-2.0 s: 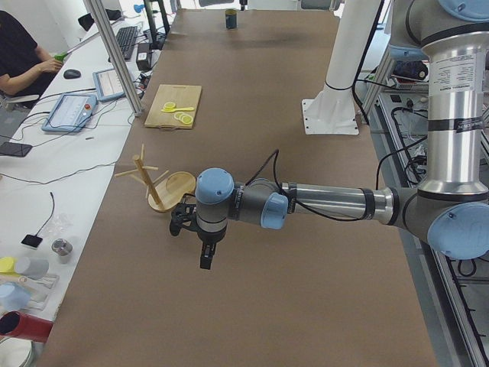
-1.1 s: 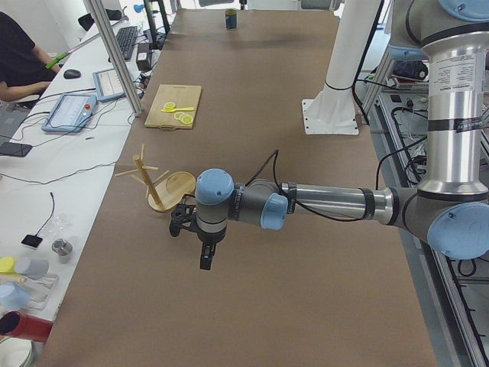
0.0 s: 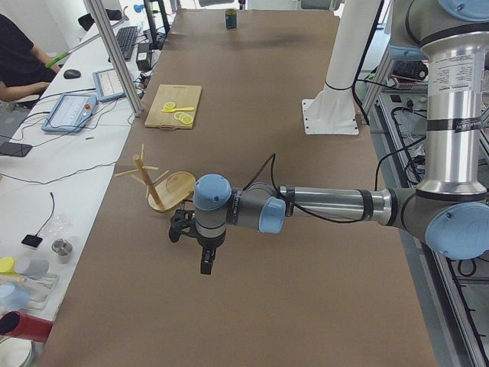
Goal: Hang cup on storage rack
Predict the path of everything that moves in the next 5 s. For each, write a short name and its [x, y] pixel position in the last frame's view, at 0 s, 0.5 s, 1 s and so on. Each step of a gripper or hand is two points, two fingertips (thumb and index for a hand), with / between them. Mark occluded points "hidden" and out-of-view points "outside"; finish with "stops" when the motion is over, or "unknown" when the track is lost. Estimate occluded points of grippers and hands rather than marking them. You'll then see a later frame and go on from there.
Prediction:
robot's left gripper: [208, 270]/[213, 243] [208, 271]/[214, 244] [206, 268]/[212, 241] [204, 264]/[211, 237] [201, 259]/[208, 233] [199, 256]/[207, 230] stops
robot's right gripper: [241, 10]/[244, 4] [241, 10]/[244, 4] [236, 8]/[241, 2] [235, 2]/outside [233, 4]/[241, 0] [233, 5]/[242, 2] [233, 6]/[242, 3] [232, 11]/[240, 7] [233, 12]/[241, 8] [235, 13]/[238, 12] [229, 9]/[229, 9]

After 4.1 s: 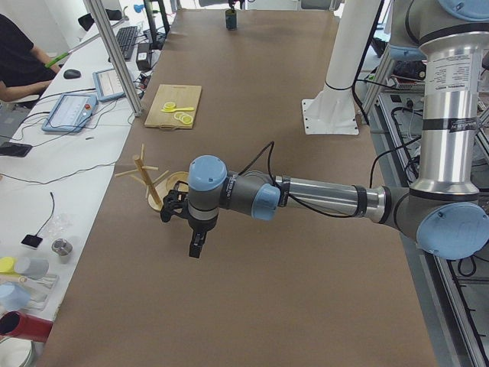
dark blue mug with yellow interior: [231, 19] [228, 17] [224, 19] [218, 29] [213, 38] [210, 50] [217, 74] [225, 97] [226, 102] [227, 105] [228, 108]
robot's left gripper: [196, 254]/[204, 228] [197, 255]/[205, 229] [198, 257]/[206, 231] [200, 260]/[207, 234] [201, 261]/[208, 235] [201, 260]/[208, 234] [201, 261]/[208, 235] [201, 262]/[208, 236] stops
robot's right gripper: [233, 12]/[241, 9] [235, 12]/[236, 12] [226, 6]/[226, 6] outside [205, 13]/[205, 13] [209, 44]/[209, 43] [220, 73]/[220, 73] [222, 89]/[222, 89] [223, 92]/[223, 92] [223, 96]/[223, 96] [224, 98]/[223, 96]

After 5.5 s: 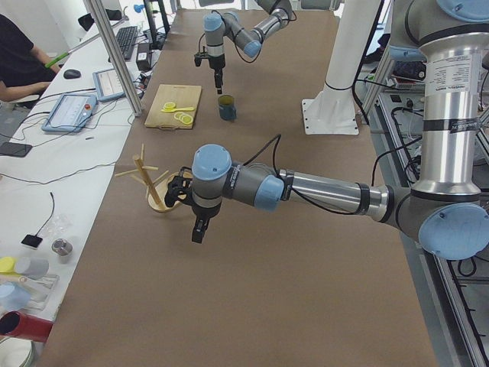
dark blue mug with yellow interior: [228, 108] [228, 108] [228, 108] [228, 108] [228, 108] [228, 108] [228, 108] [228, 107] [227, 107] [209, 101] [190, 95]
robot's left gripper: [199, 239]/[208, 214] [216, 180]/[227, 159] [224, 129]/[236, 113] [218, 124]/[230, 111] [227, 124]/[239, 112] [235, 117]/[246, 106] [230, 115]/[240, 105] [228, 116]/[238, 107] [234, 110]/[237, 106] [229, 99]/[231, 96] [209, 90]/[210, 87]
robot's right gripper: [219, 94]/[220, 86] [215, 80]/[217, 73] [210, 62]/[214, 57] [208, 59]/[213, 53] [208, 58]/[213, 52] [207, 58]/[212, 52] [208, 60]/[213, 53] [209, 61]/[213, 55] [209, 62]/[214, 56] [209, 62]/[213, 55] [209, 58]/[213, 52]

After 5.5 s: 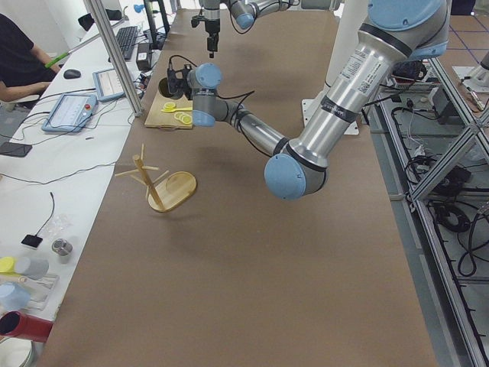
dark blue mug with yellow interior: [170, 88] [170, 95] [169, 101] [172, 106] [172, 111] [160, 118] [149, 125] [145, 133] [142, 140] [141, 145] [141, 148]
green-handled reacher stick: [87, 41] [87, 41] [87, 41] [87, 41] [87, 41] [87, 41] [87, 41] [89, 41] [90, 41] [94, 40] [98, 37]
hand on the right: [57, 67]/[60, 71] [57, 67]/[60, 71] [57, 67]/[60, 71] [57, 67]/[60, 71] [57, 65]/[61, 70] [58, 61]/[62, 65] [58, 57]/[63, 60] [59, 58]/[64, 59] [60, 59]/[65, 58] [63, 56]/[68, 56] [65, 53]/[71, 53]
robot's left gripper: [184, 88]/[183, 83] [175, 92]/[174, 88] [178, 102]/[176, 98] [190, 107]/[188, 105] [184, 110]/[182, 107] [171, 118]/[169, 115] [163, 122]/[160, 119] [156, 131]/[153, 128] [154, 137]/[151, 135] [153, 142]/[150, 140] [153, 144]/[150, 143]
robot's right gripper: [211, 58]/[215, 52] [213, 60]/[216, 54] [214, 62]/[217, 55] [214, 62]/[217, 56] [214, 63]/[217, 56] [216, 66]/[218, 59] stops

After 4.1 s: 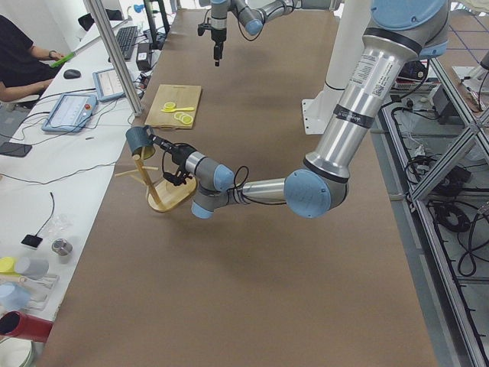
dark blue mug with yellow interior: [141, 142] [141, 146] [141, 149] [141, 151] stops
hand on the right: [60, 59]/[65, 57] [64, 56]/[70, 55] [66, 52]/[71, 52] [64, 51]/[70, 51] [63, 52]/[69, 52] [61, 58]/[65, 60] [59, 65]/[62, 68] [58, 68]/[60, 73] stops
robot's left gripper: [153, 138]/[151, 136] [153, 142]/[150, 140] [153, 145]/[150, 143] [153, 146]/[150, 144] [153, 149]/[150, 148] [155, 154]/[147, 151] [162, 154]/[148, 148] [173, 146]/[160, 140] [190, 138]/[178, 130] [187, 135]/[185, 115] [174, 152]/[180, 122]
robot's right gripper: [217, 66]/[219, 59] [217, 66]/[220, 59] [217, 66]/[220, 59] [217, 67]/[220, 60] [217, 67]/[220, 60] [218, 67]/[220, 60] [218, 67]/[220, 60] [218, 68]/[221, 61] [220, 68]/[222, 61] [218, 65]/[221, 57] [215, 50]/[216, 42]

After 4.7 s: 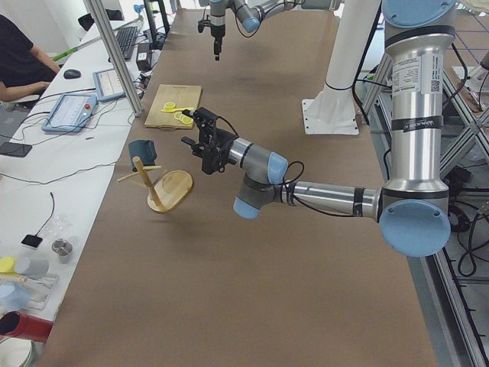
robot's left gripper: [181, 138]/[183, 112] [167, 165]/[174, 134] [141, 203]/[144, 174] [112, 250]/[119, 221] [140, 285]/[145, 253] [179, 261]/[181, 233] [204, 254]/[206, 228] [210, 256]/[211, 230] stops
robot's right gripper: [217, 60]/[219, 52] [215, 45]/[216, 36] [218, 30]/[218, 22] [225, 16]/[225, 9] [231, 11]/[233, 4] [235, 12]/[237, 6] [235, 12]/[238, 6] [233, 10]/[236, 4] stops

